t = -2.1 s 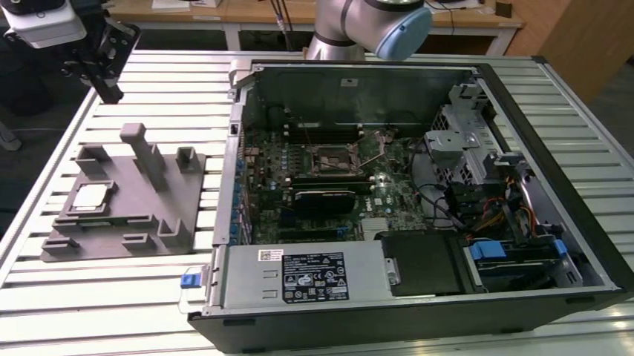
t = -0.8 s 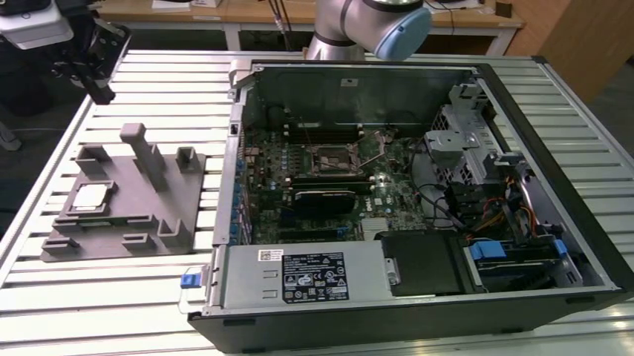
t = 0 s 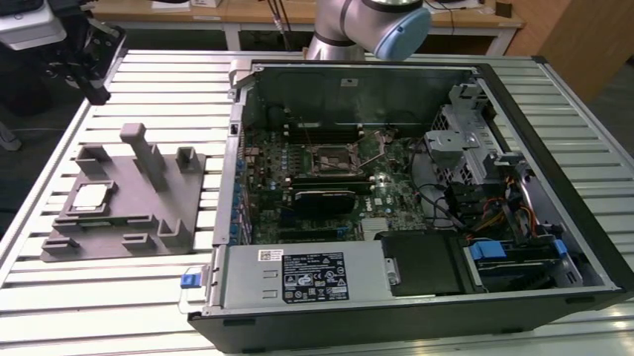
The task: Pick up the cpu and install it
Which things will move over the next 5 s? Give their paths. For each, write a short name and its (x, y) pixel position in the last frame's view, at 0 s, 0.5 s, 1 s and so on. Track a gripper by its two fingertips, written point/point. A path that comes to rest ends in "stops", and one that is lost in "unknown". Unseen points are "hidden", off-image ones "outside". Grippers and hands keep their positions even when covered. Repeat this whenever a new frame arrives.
gripper: (109, 111)/(109, 111) (107, 111)/(106, 111) (104, 111)/(103, 111) (101, 111)/(100, 111) (98, 112)/(97, 112) (95, 112)/(94, 112) (92, 112)/(92, 112) (89, 113)/(89, 113) (86, 113)/(86, 113) (84, 113)/(83, 113) (81, 113)/(81, 113)

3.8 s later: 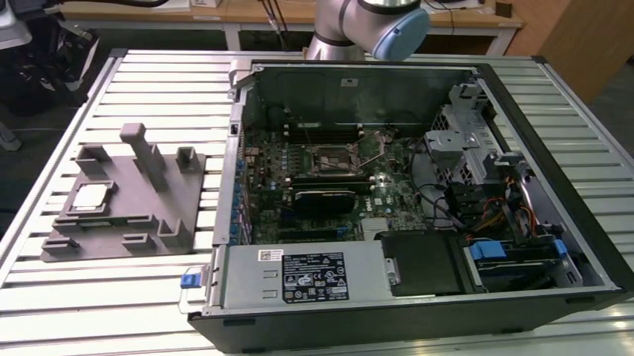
gripper: (87, 113)/(87, 113) (85, 113)/(84, 113) (82, 113)/(81, 113) (79, 113)/(79, 113) (77, 114)/(76, 114) (74, 114)/(74, 114) (72, 114)/(71, 114) (69, 115)/(68, 115) (66, 115)/(65, 115) (63, 115)/(62, 115) (60, 116)/(60, 116)

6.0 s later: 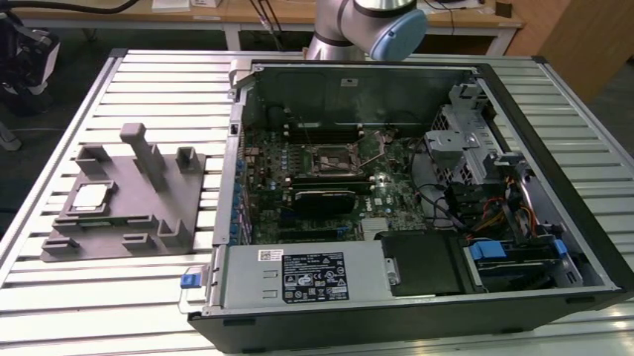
gripper: (55, 117)/(55, 117) (53, 117)/(53, 117) (52, 118)/(52, 118) (52, 118)/(51, 118) (52, 119)/(51, 119) (55, 124)/(55, 124) (58, 127)/(58, 127) (62, 131)/(52, 131) (69, 136)/(44, 136) (77, 140)/(39, 140) (80, 143)/(42, 143)

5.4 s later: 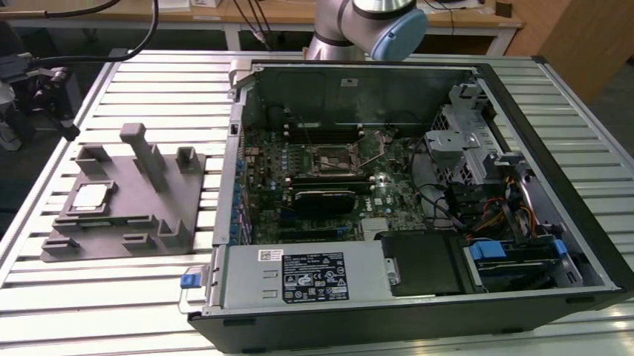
gripper: (81, 145)/(43, 144) (82, 146)/(45, 146) (83, 147)/(46, 147) (84, 148)/(47, 148) (85, 149)/(48, 149) (86, 151)/(49, 151) (87, 152)/(50, 152) (88, 153)/(52, 153) stops

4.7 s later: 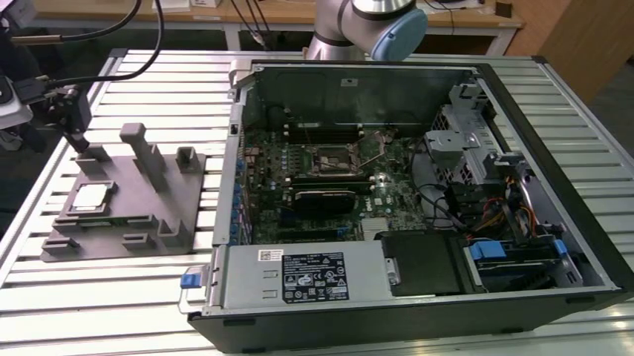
gripper: (90, 155)/(54, 156) (91, 157)/(55, 157) (92, 158)/(56, 158) (93, 159)/(57, 159) (93, 160)/(58, 161) (94, 162)/(59, 162) (96, 165)/(61, 165) (97, 168)/(62, 169) (99, 171)/(64, 173) (101, 175)/(67, 177) (101, 178)/(68, 180)

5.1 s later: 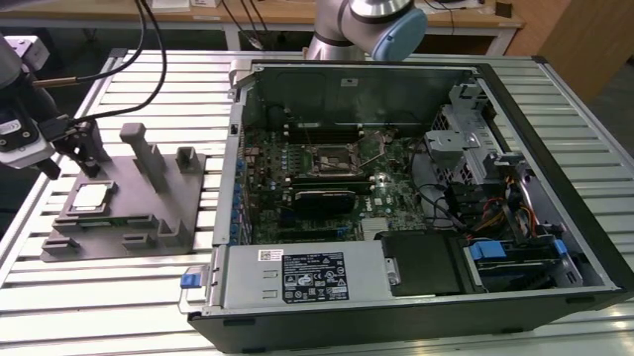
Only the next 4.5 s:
gripper: (101, 179)/(68, 181) (104, 182)/(66, 184) (106, 185)/(69, 187) (108, 188)/(72, 191) (109, 191)/(73, 193) (110, 192)/(74, 195) (111, 195)/(75, 197) (112, 196)/(77, 198) stops

